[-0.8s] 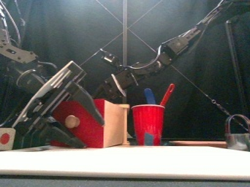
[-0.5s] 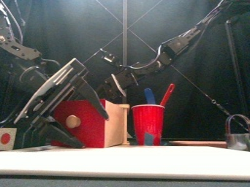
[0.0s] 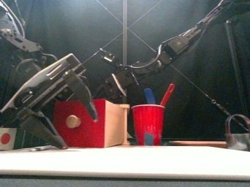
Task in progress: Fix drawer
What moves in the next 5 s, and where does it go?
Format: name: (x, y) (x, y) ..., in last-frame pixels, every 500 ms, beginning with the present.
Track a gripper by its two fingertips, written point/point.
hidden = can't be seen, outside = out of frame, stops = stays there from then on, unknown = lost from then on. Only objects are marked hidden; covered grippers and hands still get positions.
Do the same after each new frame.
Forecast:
wooden drawer housing: (106, 124) (106, 124) (106, 124) (106, 124) (106, 124) (106, 124) (106, 124) (102, 124) stops
left gripper: (96, 121)/(66, 148) (81, 86)/(56, 118) (63, 61)/(58, 83) (58, 88)/(55, 97) (55, 106)/(54, 107) (62, 111)/(61, 112) (63, 111)/(62, 112) (62, 111)/(61, 113) (61, 112)/(59, 114) (59, 110)/(57, 112) (63, 108)/(62, 109)
right gripper: (89, 104)/(90, 106) (88, 102)/(89, 104) (100, 87)/(101, 89) (119, 98)/(120, 100) (129, 117)/(130, 119) (124, 121)/(125, 123) (118, 122)/(119, 124) (118, 123)/(119, 125) (117, 123)/(119, 125) (118, 124)/(120, 126) (121, 120)/(122, 122)

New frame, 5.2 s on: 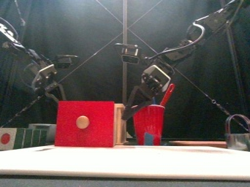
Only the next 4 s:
left gripper: (66, 107)/(64, 108) (71, 109)/(69, 110) (72, 109)/(70, 110) (72, 109)/(70, 110) (70, 108)/(69, 109) (66, 106)/(64, 107) (57, 101)/(54, 103) (44, 101)/(39, 103) (43, 100)/(36, 103)
right gripper: (122, 118)/(123, 120) (122, 114)/(123, 115) (122, 114)/(124, 116) (122, 114)/(124, 116) (126, 115)/(127, 117) (126, 105)/(127, 107) (132, 96)/(134, 98) (144, 98)/(146, 100) (149, 102)/(151, 104)

